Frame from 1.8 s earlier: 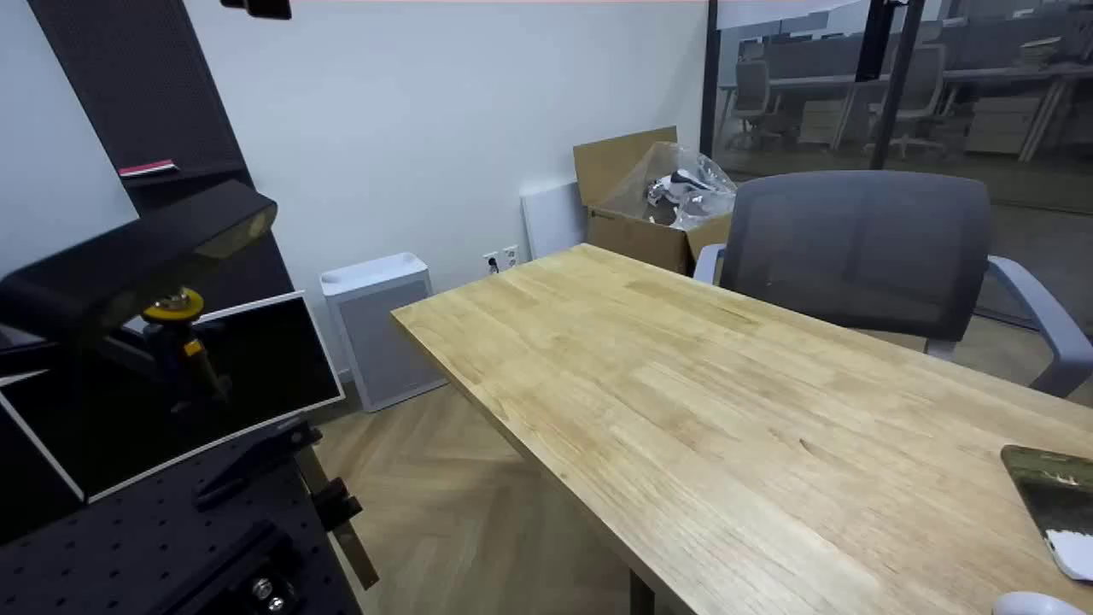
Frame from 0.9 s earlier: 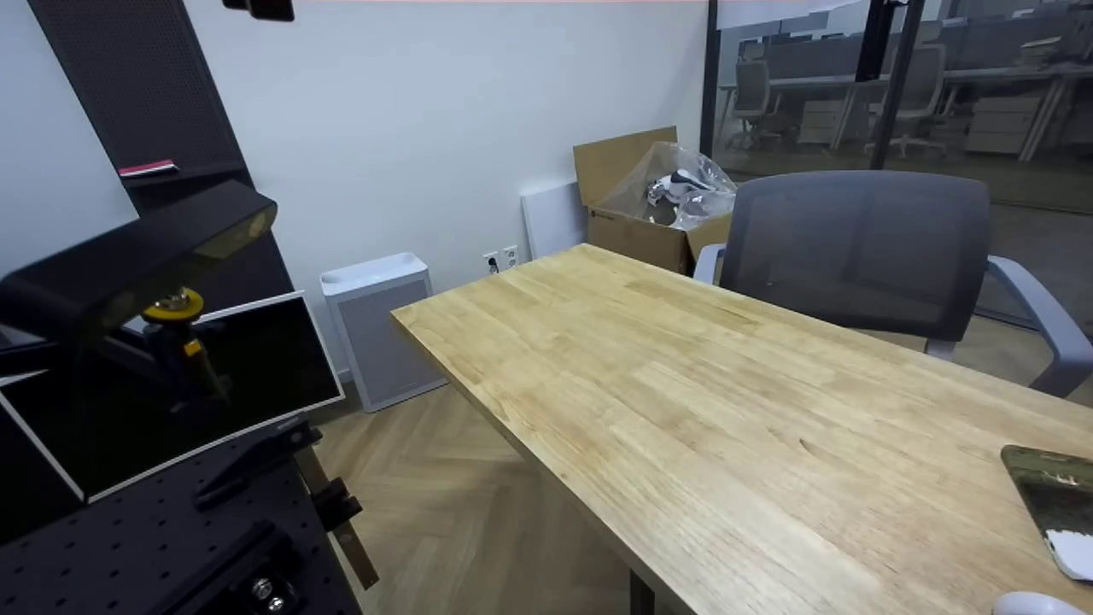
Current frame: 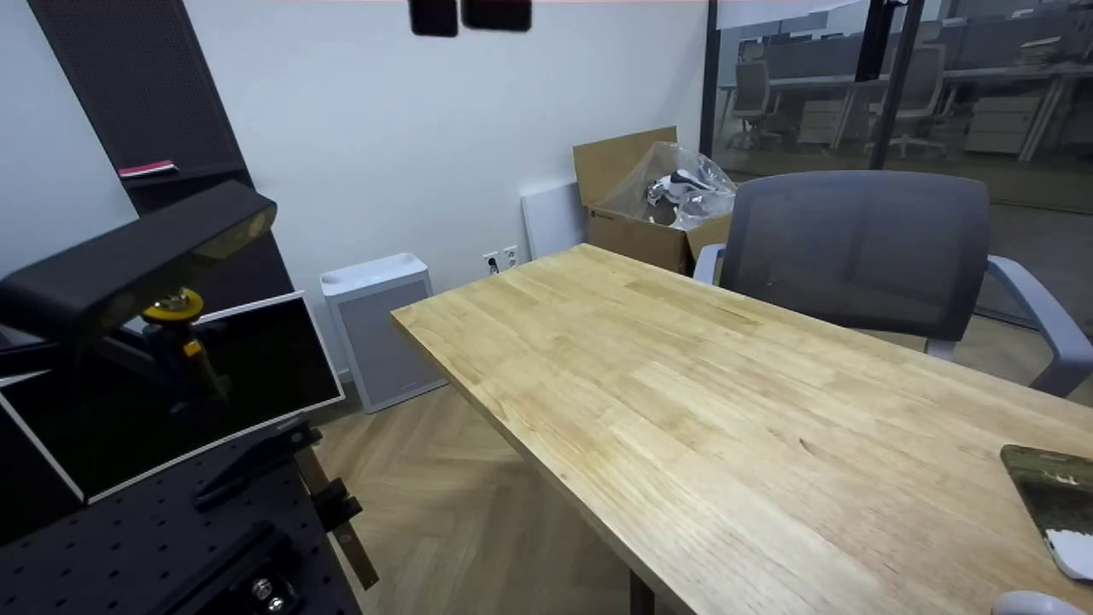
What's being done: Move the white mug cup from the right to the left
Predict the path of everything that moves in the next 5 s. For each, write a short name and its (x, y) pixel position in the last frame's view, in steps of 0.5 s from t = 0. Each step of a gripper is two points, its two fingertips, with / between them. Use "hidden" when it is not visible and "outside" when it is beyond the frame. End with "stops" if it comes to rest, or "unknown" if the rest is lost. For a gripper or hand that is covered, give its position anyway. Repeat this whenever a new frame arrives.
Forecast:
black robot gripper: (434, 32)/(497, 27) (663, 14)/(700, 10) (946, 34)/(978, 30) outside outside outside outside outside outside outside outside

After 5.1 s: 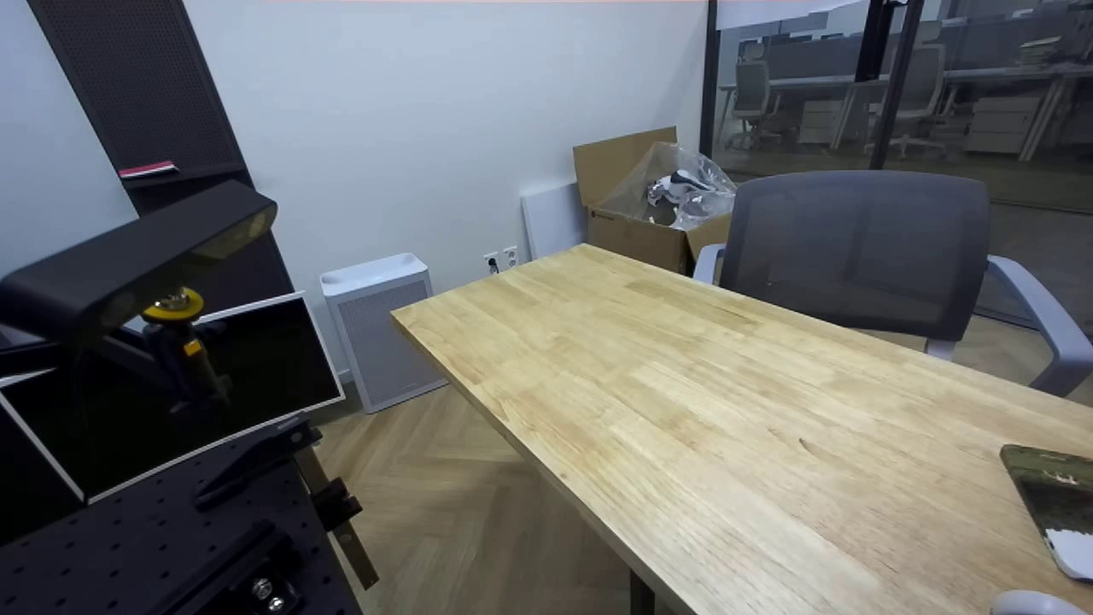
white mug: (1055, 610) (1055, 610) (1055, 610) (1059, 608) (1071, 602) (1076, 598) stops

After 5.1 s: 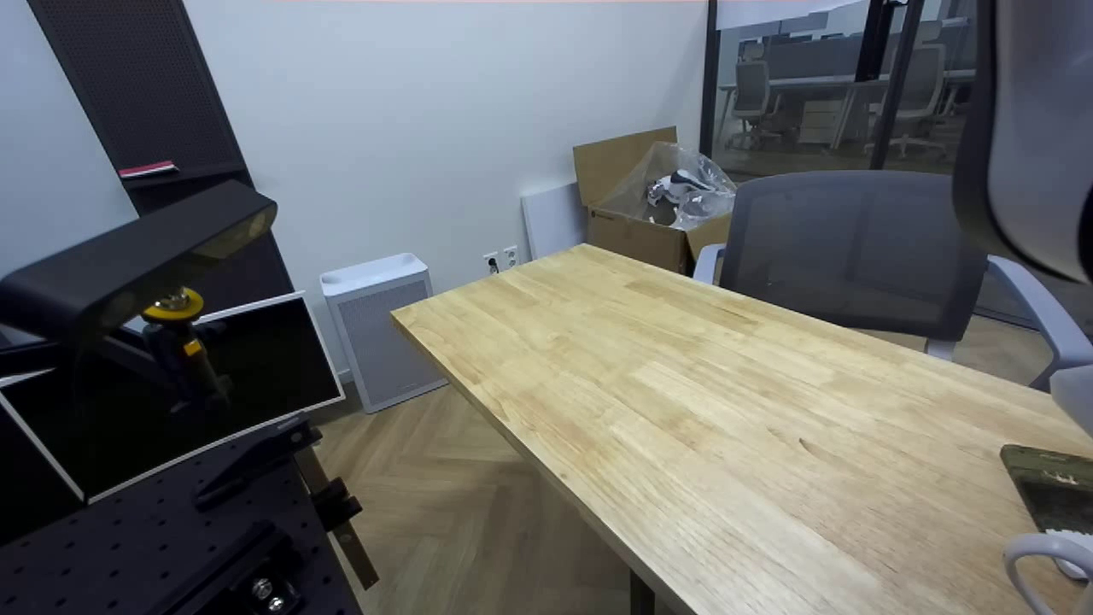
white mug: (1079, 593) (1084, 585) (1088, 577) (1089, 516) (1059, 477) (1008, 464) (968, 472) (968, 483) (990, 495) (1005, 495) (1020, 494)
black robot gripper: outside outside outside outside (1055, 449)/(1091, 518) (1022, 447)/(1063, 517) (982, 453)/(1020, 524) (983, 462)/(1025, 538) (1004, 472)/(1084, 564) (1013, 452)/(1088, 541) (1021, 432)/(1091, 519)

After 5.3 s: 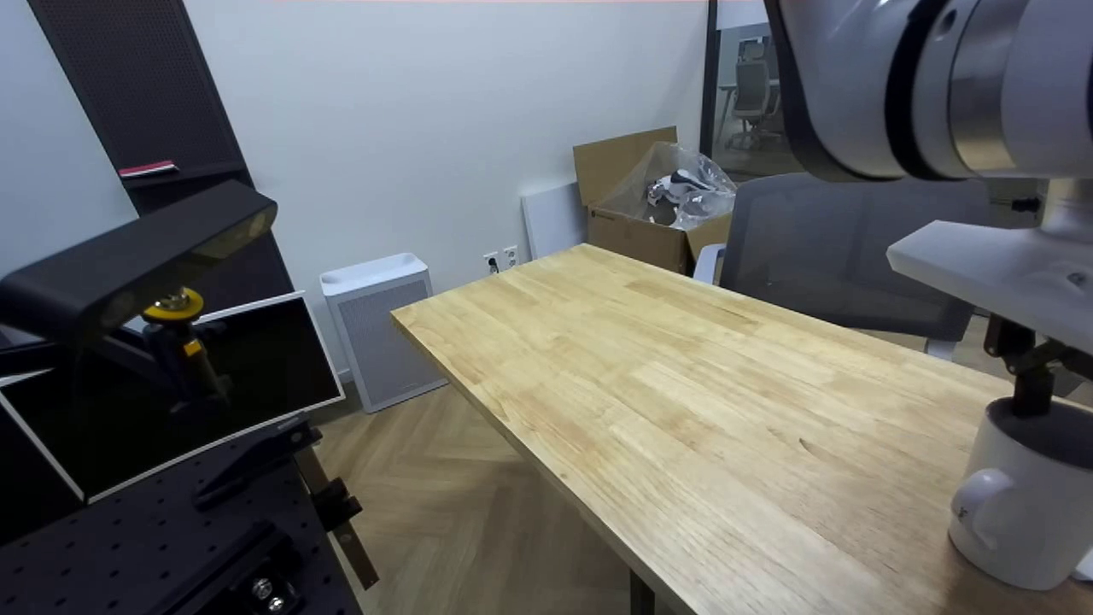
black robot gripper: (1026, 419)/(1091, 504) (1055, 370)/(1091, 448) (1067, 331)/(1091, 403) (1028, 323)/(1091, 396) (978, 343)/(1082, 422) (974, 379)/(1090, 465) (990, 403)/(1091, 489) (969, 405)/(1071, 488) (934, 401)/(1041, 481) (899, 397)/(1011, 474) (928, 427)/(998, 473)

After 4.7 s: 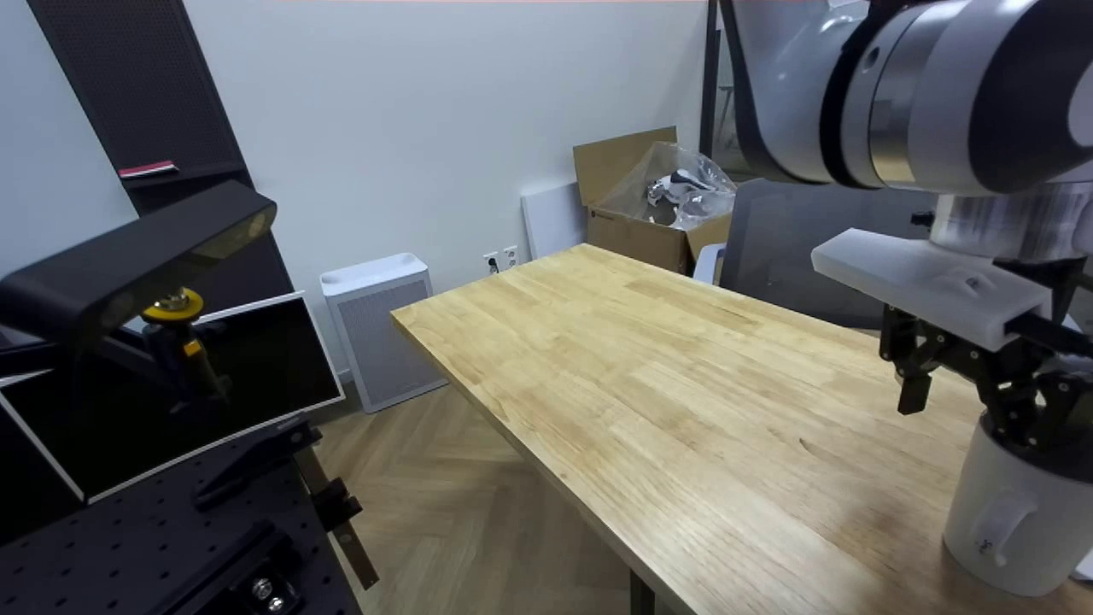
white mug: (1023, 501) (1009, 502) (1002, 497) (1024, 464) (1013, 424) (919, 376) (847, 350) (798, 355) (784, 373) (778, 380) (777, 379)
black robot gripper: (910, 412)/(1008, 475) (942, 439)/(989, 471) (951, 446)/(972, 460) (978, 414)/(997, 427) (969, 378)/(988, 390) (875, 336)/(893, 346) (810, 315)/(827, 323) (764, 322)/(780, 331) (751, 340)/(767, 348) (741, 345)/(772, 357) (735, 334)/(793, 358)

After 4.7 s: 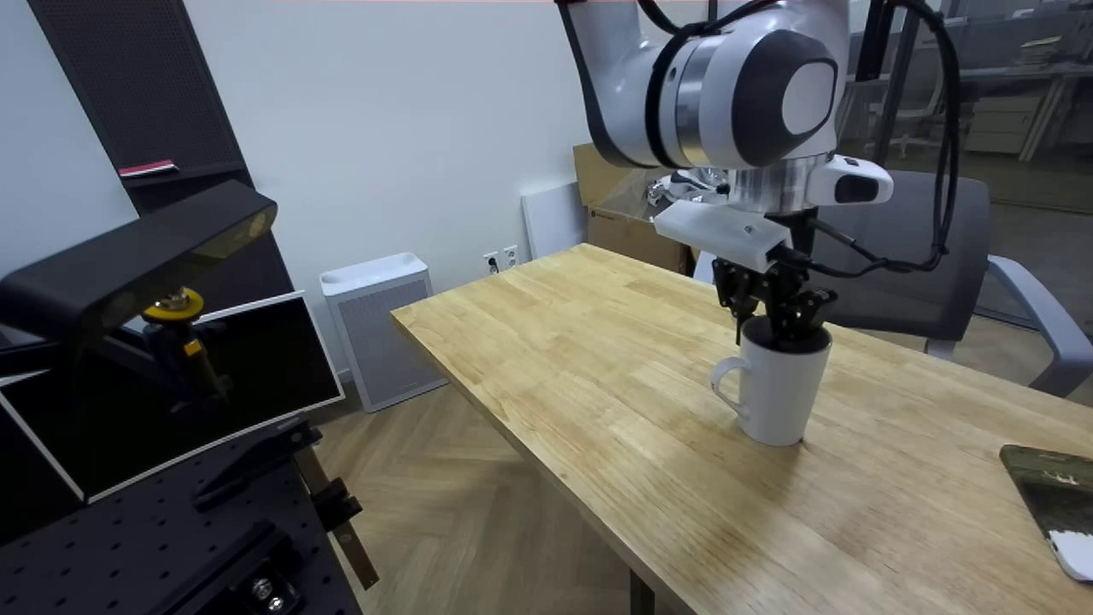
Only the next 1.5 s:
black robot gripper: (738, 343)/(779, 359) (733, 329)/(800, 357) (746, 317)/(813, 344) (761, 291)/(830, 315)

